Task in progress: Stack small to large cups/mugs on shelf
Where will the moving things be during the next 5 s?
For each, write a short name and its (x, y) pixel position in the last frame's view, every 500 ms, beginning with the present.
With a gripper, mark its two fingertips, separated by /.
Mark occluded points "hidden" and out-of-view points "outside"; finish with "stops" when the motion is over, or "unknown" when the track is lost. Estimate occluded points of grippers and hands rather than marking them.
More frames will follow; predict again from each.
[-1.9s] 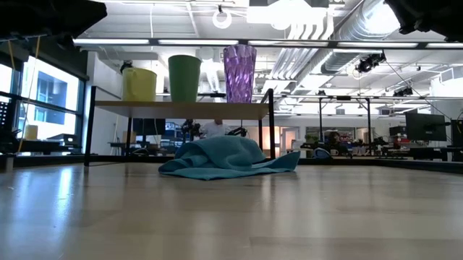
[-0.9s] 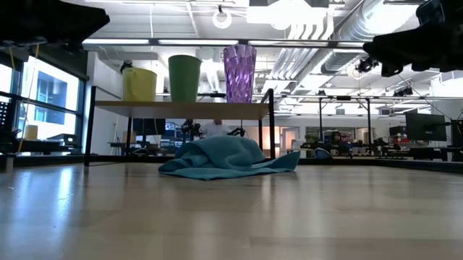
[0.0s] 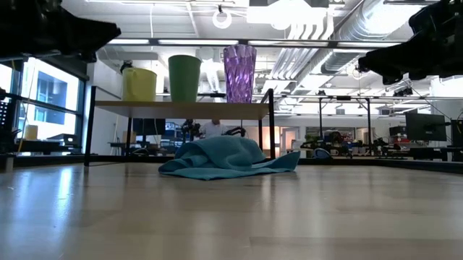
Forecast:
robot's left gripper: (121, 30)/(117, 27) (123, 49)/(120, 46) (123, 55)/(120, 53) (123, 58)/(120, 57) stops
robot's right gripper: (366, 57)/(359, 62) (366, 63)/(359, 67) (369, 62)/(361, 67) (368, 76)/(360, 80) (371, 78)/(361, 83) (375, 74)/(364, 79) (384, 62)/(372, 67) (391, 57)/(378, 63) (384, 59)/(372, 65) (383, 55)/(372, 63) (385, 68)/(374, 73)

